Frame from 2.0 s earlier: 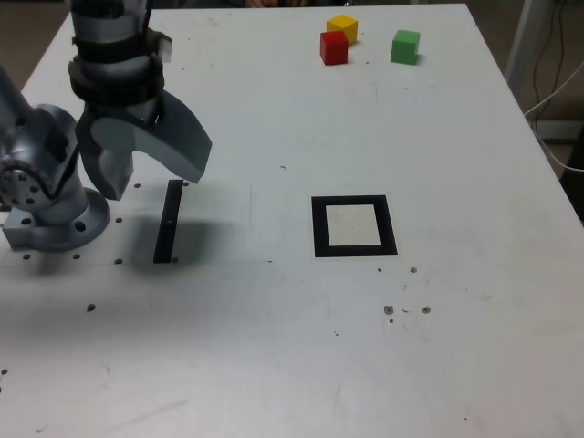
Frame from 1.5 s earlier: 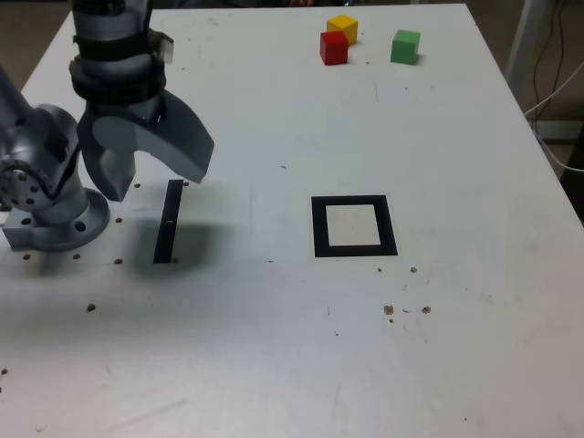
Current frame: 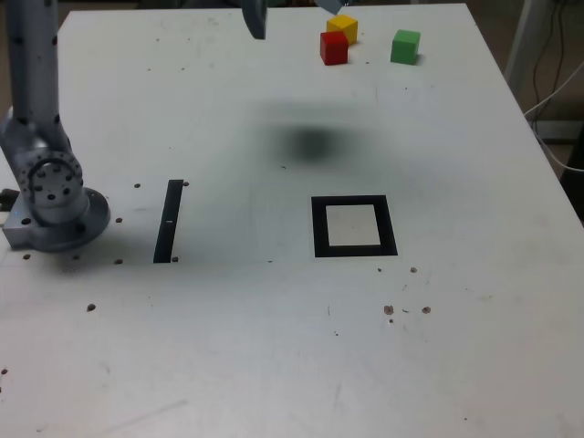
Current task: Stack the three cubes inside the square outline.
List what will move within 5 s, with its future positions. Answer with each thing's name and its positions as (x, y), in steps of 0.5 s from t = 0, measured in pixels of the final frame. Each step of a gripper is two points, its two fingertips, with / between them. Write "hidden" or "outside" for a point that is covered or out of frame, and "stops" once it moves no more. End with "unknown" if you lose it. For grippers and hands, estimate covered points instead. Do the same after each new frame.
red cube: (334, 47) (334, 47) (334, 47) (334, 47) (334, 47) (334, 47) (332, 48) (328, 49) (321, 34) (323, 86) (325, 152)
gripper: (341, 30)/(268, 26) (348, 22)/(280, 19) (354, 28)/(290, 23) (367, 36)/(307, 31) (362, 51)/(307, 46) (367, 54)/(318, 51) (355, 69)/(320, 65) (345, 67)/(322, 65) (338, 53)/(314, 49) (349, 85)/(321, 81) (354, 178)/(322, 176)

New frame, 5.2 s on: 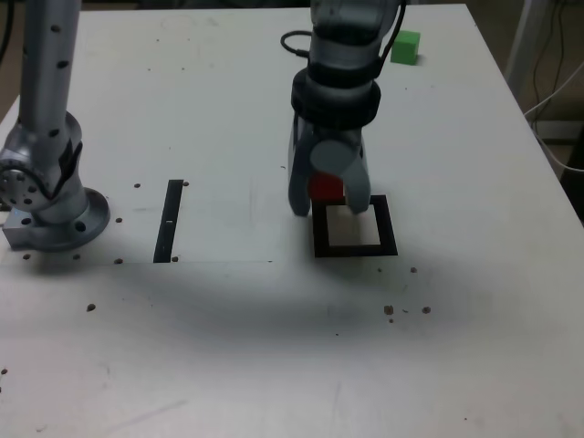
red cube: (326, 179) (345, 200) (349, 213) (352, 217) stops
gripper: (346, 210)/(314, 207) (366, 237)/(332, 233) (368, 249)/(335, 244) (411, 256)/(333, 244) (402, 238)/(321, 226) (394, 158)/(308, 149) (388, 58)/(311, 47) (370, 8)/outside (342, 3)/outside (362, 16)/outside (378, 30)/(327, 8)

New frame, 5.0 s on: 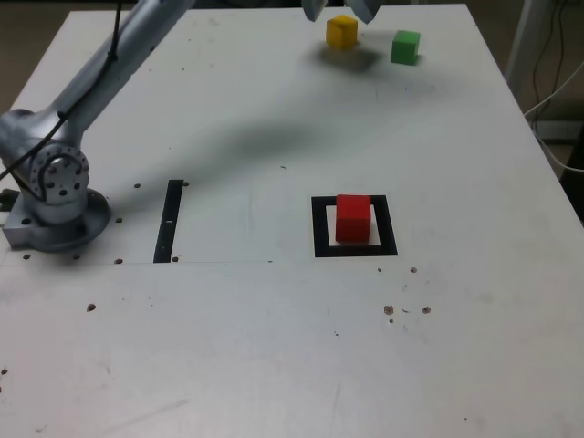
yellow cube: (341, 32) (341, 32) (341, 32) (341, 32) (340, 33) (334, 32) (334, 23) (333, 2) (324, 18) (325, 70) (330, 136)
gripper: (377, 29)/(326, 7) (364, 43)/(316, 19) (373, 45)/(326, 20) (370, 43)/(326, 21) (357, 46)/(325, 31) (348, 39)/(327, 30) (348, 37)/(330, 31) outside (343, 12)/(318, 6) (302, 108)/(273, 102) (323, 168)/(293, 165)

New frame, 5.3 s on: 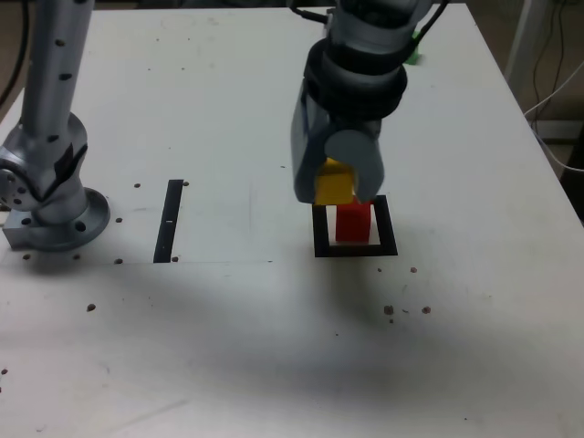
yellow cube: (334, 180) (346, 186) (354, 187) (358, 185) (352, 194) stops
gripper: (343, 191)/(314, 188) (356, 197)/(327, 193) (365, 198)/(336, 193) (370, 198)/(342, 194) (382, 211)/(333, 202) (415, 211)/(333, 197) (412, 154)/(327, 139) (420, 70)/(340, 53) (425, 28)/(353, 10) (419, 30)/(358, 13) (438, 36)/(379, 21)

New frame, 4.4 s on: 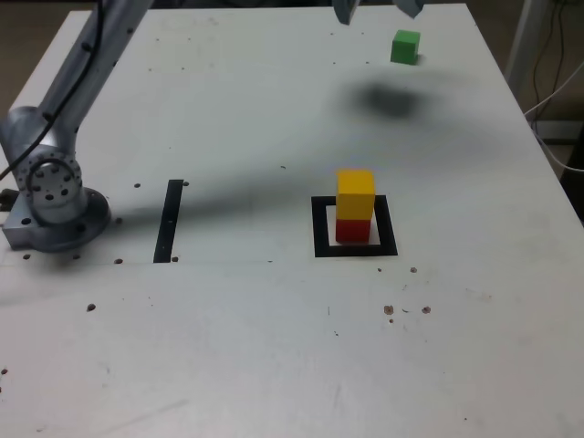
green cube: (405, 47) (405, 47) (405, 47) (405, 47) (405, 47) (405, 47) (405, 47) (407, 41) (409, 35) (399, 43) (373, 72)
gripper: (423, 27)/(360, 10) (433, 28)/(374, 13) (438, 43)/(381, 30) (436, 48)/(383, 34) (448, 52)/(397, 39) (442, 59)/(397, 48) (414, 56)/(397, 52) (414, 58)/(400, 55) (414, 53)/(402, 50) (419, 38)/(406, 36) (372, 90)/(357, 87)

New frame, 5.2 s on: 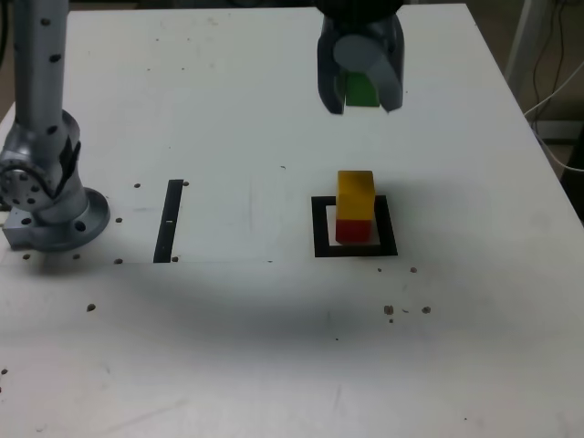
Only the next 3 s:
green cube: (362, 84) (358, 113) (351, 156) (354, 163) stops
gripper: (371, 99)/(354, 98) (368, 131)/(350, 130) (358, 175)/(340, 174) (365, 186)/(343, 184) (423, 188)/(332, 179) (414, 168)/(317, 162) (322, 95)/(226, 97)

